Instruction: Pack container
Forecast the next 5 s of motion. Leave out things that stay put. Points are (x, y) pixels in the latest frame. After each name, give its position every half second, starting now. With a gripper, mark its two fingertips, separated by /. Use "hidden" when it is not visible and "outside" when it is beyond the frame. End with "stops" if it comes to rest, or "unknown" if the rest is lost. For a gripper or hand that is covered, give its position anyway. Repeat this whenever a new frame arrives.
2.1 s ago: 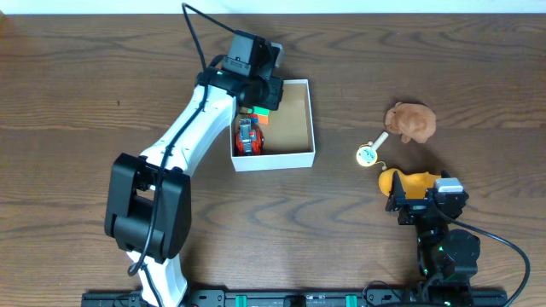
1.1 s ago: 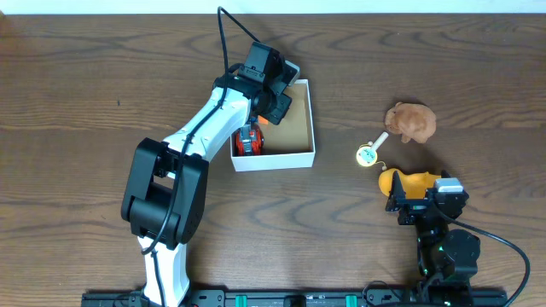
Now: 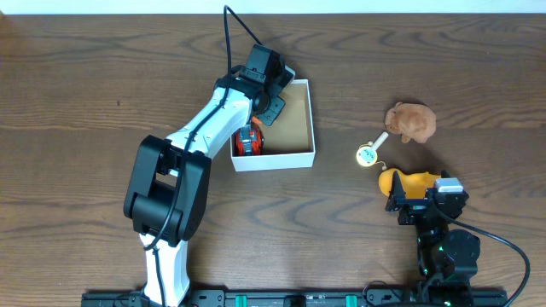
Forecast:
multicoloured puzzle cube: (252, 113) hidden hidden hidden (239, 107) stops
robot's left gripper: (266, 105)/(267, 105) (259, 107)/(259, 108) (251, 96)/(252, 97) (255, 90)/(256, 91) (228, 35)/(250, 43) (129, 14)/(155, 11) (92, 41)/(137, 27) (97, 59)/(142, 48) stops
robot's right gripper: (396, 172)/(442, 172) (396, 172)/(442, 172) (396, 172)/(442, 172) (396, 172)/(442, 172) (396, 172)/(442, 172) (396, 172)/(442, 172) (396, 172)/(442, 172) (396, 172)/(442, 172) (398, 171)/(445, 172) (429, 126)/(487, 129) (398, 62)/(448, 51)

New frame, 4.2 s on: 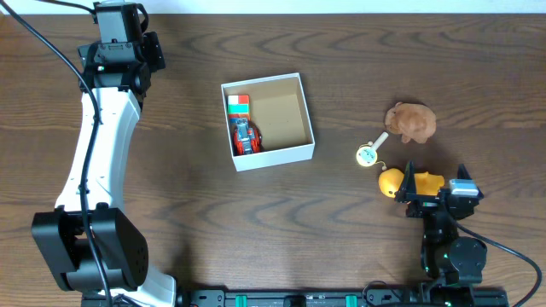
yellow rubber animal toy: (412, 188) (412, 188) (412, 188) (412, 188) (412, 188) (412, 188) (412, 188) (412, 188) (412, 188) (410, 184) (406, 177)
robot's right gripper: (411, 161)/(460, 165) (433, 71)/(494, 70) (380, 87)/(422, 69) (371, 102)/(409, 83) (381, 120)/(419, 95) (391, 179)/(426, 154) (403, 200)/(436, 172) (399, 207)/(427, 181) (405, 201)/(436, 176) (396, 200)/(425, 177) (408, 183)/(408, 182)

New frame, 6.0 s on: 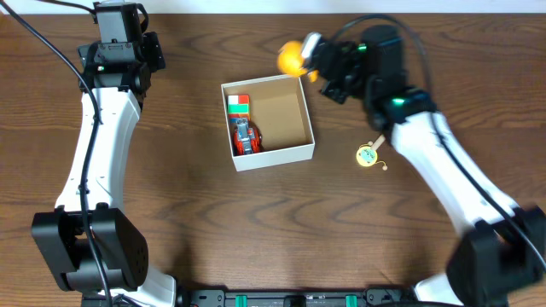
yellow rubber animal toy: (309, 63) (281, 83) (278, 91) (276, 100) (279, 102) (280, 104) stops
robot's right gripper: (309, 61)/(310, 61) (281, 73)/(281, 72) (269, 93)/(269, 92) (279, 92)/(280, 91) (284, 96)/(284, 96) (284, 97)/(290, 78) (280, 83)/(288, 64) (252, 85)/(252, 85) (256, 98)/(256, 98) (276, 102)/(276, 102) (259, 91)/(259, 91)

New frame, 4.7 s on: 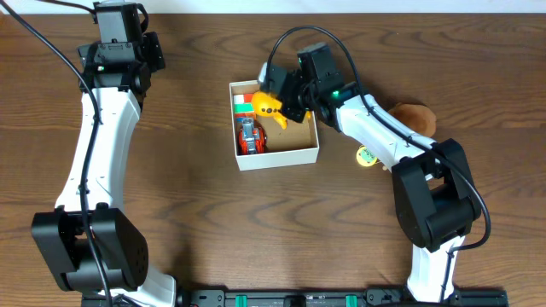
white cardboard box: (274, 123) (274, 123) (276, 123) (285, 118) (291, 115) stops
multicoloured puzzle cube: (244, 106) (244, 106) (246, 106) (255, 100) (262, 96) stops
red toy truck: (251, 136) (251, 136) (253, 136) (261, 131) (266, 127) stops
yellow rubber animal toy: (280, 107) (279, 107) (280, 107) (290, 104) (298, 101) stops
small wooden rattle drum: (371, 151) (371, 151) (371, 151) (371, 151) (371, 151) (371, 151) (371, 151) (371, 151) (371, 151) (370, 151) (365, 132)
robot's right gripper: (272, 93)/(272, 93) (255, 104)/(255, 104) (265, 112)/(265, 112) (268, 97)/(268, 97) (270, 94)/(286, 65) (353, 101)/(373, 89) (374, 123)/(392, 129) (377, 131)/(390, 140) (384, 133)/(397, 143) (383, 135)/(385, 137) (374, 129)/(376, 131)

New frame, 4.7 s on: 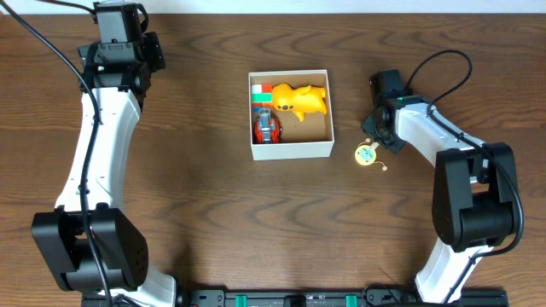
small wooden rattle drum: (369, 150) (363, 120) (342, 92) (323, 84) (307, 101) (301, 116) (301, 125) (301, 134) stops
robot's right gripper: (382, 135)/(384, 137) (370, 105)/(373, 107) (345, 61)/(348, 61) (317, 55)/(320, 54) (290, 82)/(293, 81) (296, 99)/(299, 98) (296, 102)/(302, 100) (294, 102)/(305, 99) (344, 88)/(363, 85) (428, 99)/(456, 103) (408, 125)/(441, 133)

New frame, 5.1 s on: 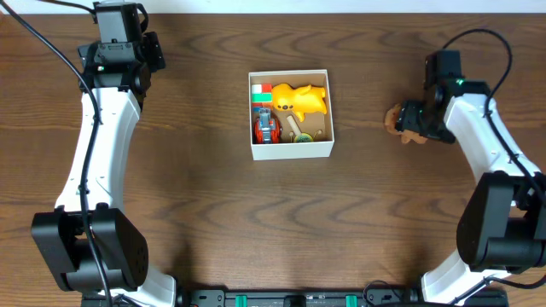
brown plush animal: (410, 123) (406, 115) (402, 109) (401, 108) (399, 104) (390, 81) (383, 46) (330, 48) (310, 92) (303, 112) (306, 119)
robot's right gripper: (403, 125)/(436, 133) (413, 125)/(417, 125) (400, 127)/(415, 130) (413, 91)/(434, 86) (404, 118)/(430, 100) (411, 115)/(411, 115) (403, 50)/(403, 50) (341, 66)/(342, 66) (325, 101)/(325, 100) (322, 110)/(322, 110) (324, 116)/(324, 115)

